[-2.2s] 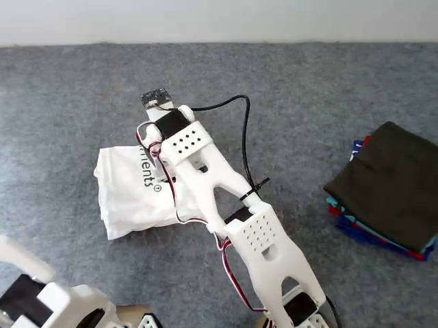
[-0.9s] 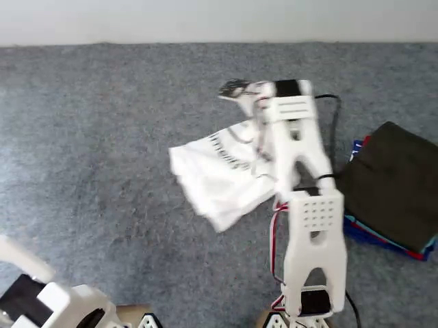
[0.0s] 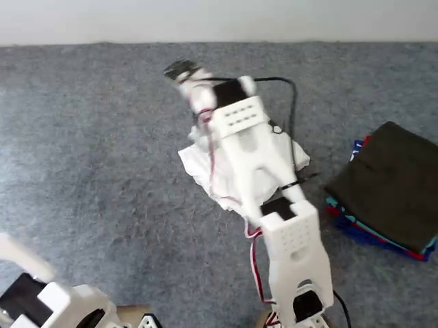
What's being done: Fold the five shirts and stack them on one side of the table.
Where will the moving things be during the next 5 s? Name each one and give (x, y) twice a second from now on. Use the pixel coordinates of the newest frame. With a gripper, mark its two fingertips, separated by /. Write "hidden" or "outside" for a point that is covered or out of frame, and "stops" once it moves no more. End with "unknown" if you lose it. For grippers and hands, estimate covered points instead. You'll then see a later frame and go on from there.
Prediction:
right gripper: (216, 141)/(228, 131) (187, 163)/(203, 146) (190, 161)/(196, 152) (183, 150)/(190, 143) (198, 143)/(206, 137) (232, 157)/(240, 152) (243, 176)/(252, 171) (244, 184)/(253, 179) (261, 166)/(275, 163) (255, 166)/(289, 169) (243, 160)/(278, 178)

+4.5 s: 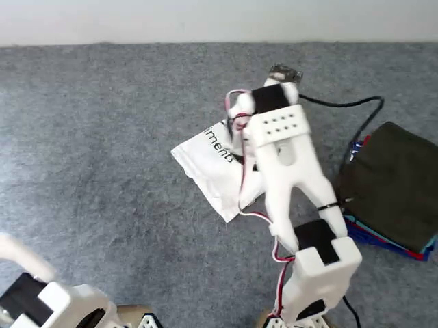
folded white printed shirt: (237, 162) (237, 162) (239, 162) (255, 161) (288, 154) (327, 156) (381, 176) (389, 182) (392, 186) stops
right gripper: (255, 166)/(289, 169) (244, 160)/(279, 177) (241, 158)/(272, 181) (265, 162)/(276, 171) (297, 149)/(307, 155) (339, 145)/(348, 149) (399, 160)/(408, 164) (403, 164)/(420, 173) (399, 162)/(423, 174) (405, 165)/(427, 176) outside

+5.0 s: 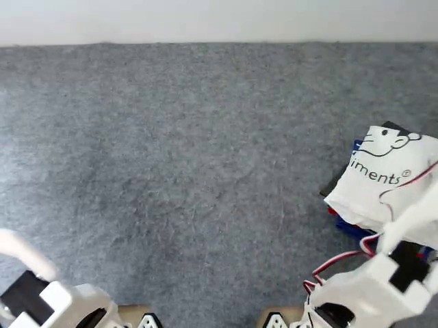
left gripper: outside outside (77, 187)/(68, 190) (92, 192)/(84, 195) (127, 200)/(121, 202) (133, 206)/(127, 206) (133, 224)/(127, 225) stops
right gripper: outside (409, 167)/(424, 175) (356, 186)/(368, 191) (300, 206)/(309, 208) (274, 220)/(283, 221) (274, 238)/(283, 238) stops

